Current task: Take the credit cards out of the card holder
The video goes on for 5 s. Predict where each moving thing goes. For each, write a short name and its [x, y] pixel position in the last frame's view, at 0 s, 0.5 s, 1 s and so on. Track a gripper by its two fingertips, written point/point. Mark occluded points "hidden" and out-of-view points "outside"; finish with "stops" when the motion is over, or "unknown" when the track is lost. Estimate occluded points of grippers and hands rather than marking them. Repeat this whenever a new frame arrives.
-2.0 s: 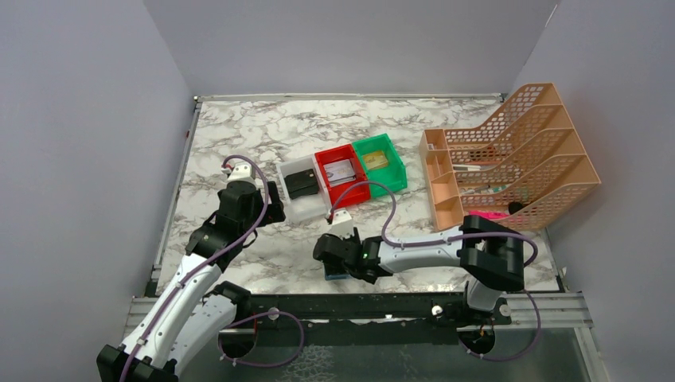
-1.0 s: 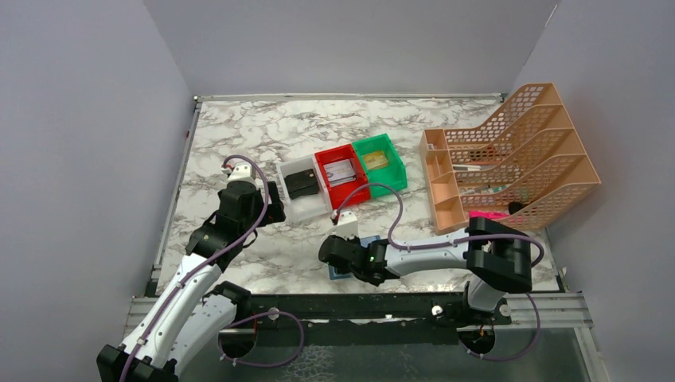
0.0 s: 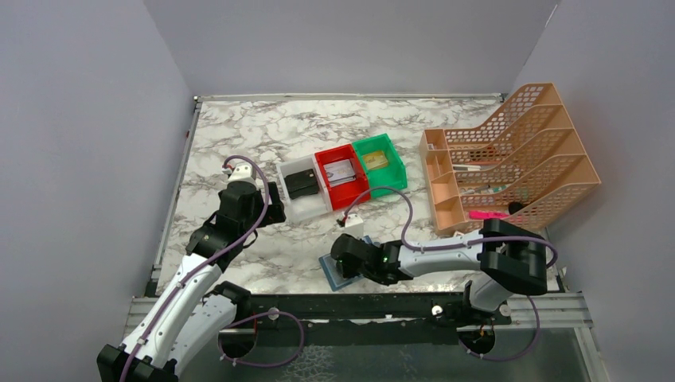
robot's left gripper: [252, 209]/[282, 205] [264, 209]/[292, 207] [305, 234]/[321, 234] [322, 260]/[336, 259] [331, 262]/[340, 261] [335, 260]/[342, 259] [345, 262]/[352, 262] [357, 267]/[366, 269] [342, 257]/[355, 258] [333, 259]/[349, 260] [343, 264]/[355, 265]
robot's right gripper: [338, 264]/[339, 264] [338, 259]/[339, 259] [336, 259]/[336, 259] [335, 259]/[335, 259] [337, 261]/[337, 261] [339, 259]/[342, 259] [363, 242]/[370, 243] [378, 243]/[386, 244] [363, 254]/[370, 253] [357, 259]/[364, 258] [357, 259]/[361, 258]

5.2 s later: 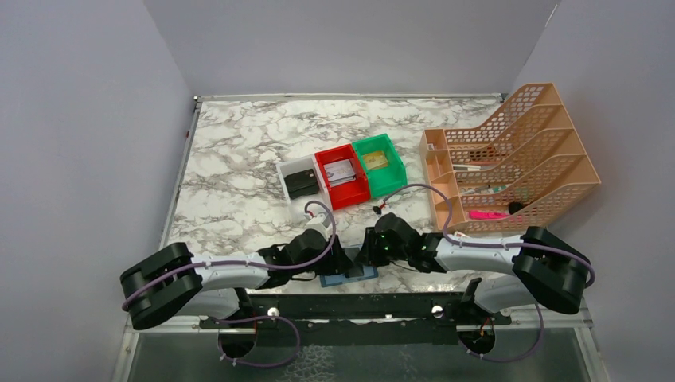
black credit card: [355, 263] [353, 263] [347, 261] [341, 259] [340, 260] [339, 260] [336, 260] [334, 258] [330, 247] [327, 234] [337, 242]
robot's left gripper: [344, 265]/[354, 265] [345, 266]/[347, 266] [344, 264]/[344, 264] [337, 262]/[337, 262] [337, 263]/[337, 263] [338, 267]/[341, 267] [339, 262]/[339, 262] [331, 262]/[331, 262] [330, 250]/[330, 250] [323, 236]/[323, 236] [332, 244]/[332, 244]
robot's right gripper: [356, 259]/[361, 259] [356, 259]/[361, 259] [356, 259]/[361, 259] [358, 259]/[363, 258] [344, 262]/[351, 261] [343, 262]/[350, 261] [346, 260]/[354, 259] [348, 259]/[356, 258] [356, 252]/[367, 250] [356, 252]/[368, 250] [342, 254]/[350, 252]

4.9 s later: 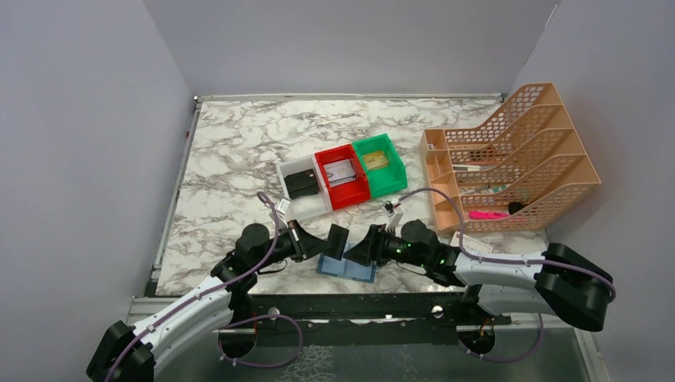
black credit card: [336, 242] [339, 242] [340, 245] [344, 246] [352, 241] [347, 230] [318, 197] [309, 180] [299, 184] stops
robot's left gripper: [331, 244]/[331, 244] [333, 245]/[333, 245] [332, 248]/[332, 248] [325, 240]/[334, 239] [288, 212]/[314, 212] [238, 201]/[267, 193] stops
robot's right gripper: [345, 254]/[354, 252] [338, 244]/[341, 244] [341, 247]/[341, 247] [347, 245]/[347, 245] [353, 241]/[353, 241] [350, 230]/[350, 230] [313, 191]/[313, 191] [309, 175]/[309, 175] [307, 167]/[307, 167] [304, 172]/[306, 170] [301, 179]/[304, 174]

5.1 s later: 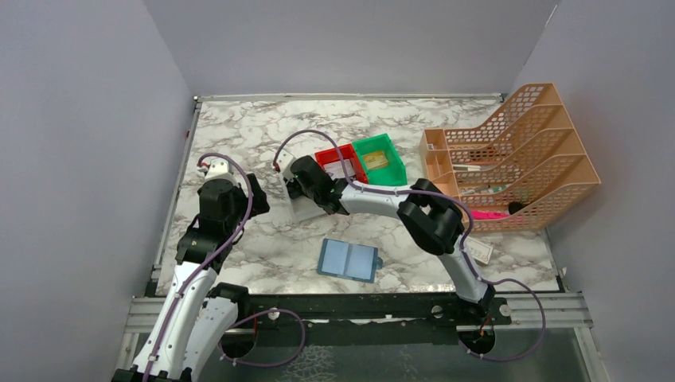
robot's right gripper: [301, 180]/[305, 175] [300, 184]/[307, 175] [319, 198]/[329, 192] [327, 262]/[345, 254] [324, 259]/[346, 251] [325, 254]/[344, 250] [331, 253]/[343, 251] [333, 261]/[343, 257] [333, 255]/[353, 247] [344, 258]/[365, 251] [352, 256]/[376, 250]

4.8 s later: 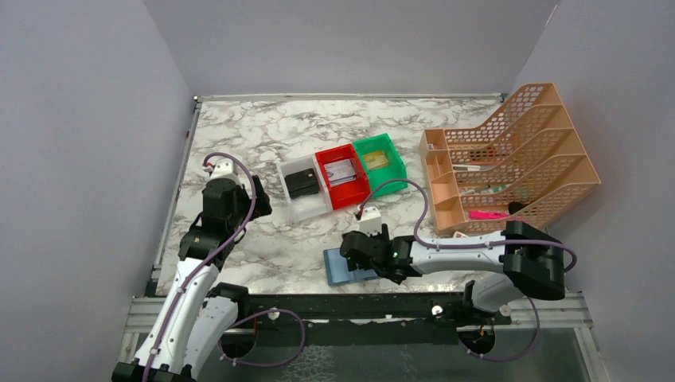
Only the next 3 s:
robot's right gripper: [350, 255]/[373, 249] [354, 256]/[374, 252] [354, 254]/[368, 250] [350, 248]/[370, 243] [352, 264]/[370, 257] [354, 234]/[377, 227] [391, 189]/[416, 187]

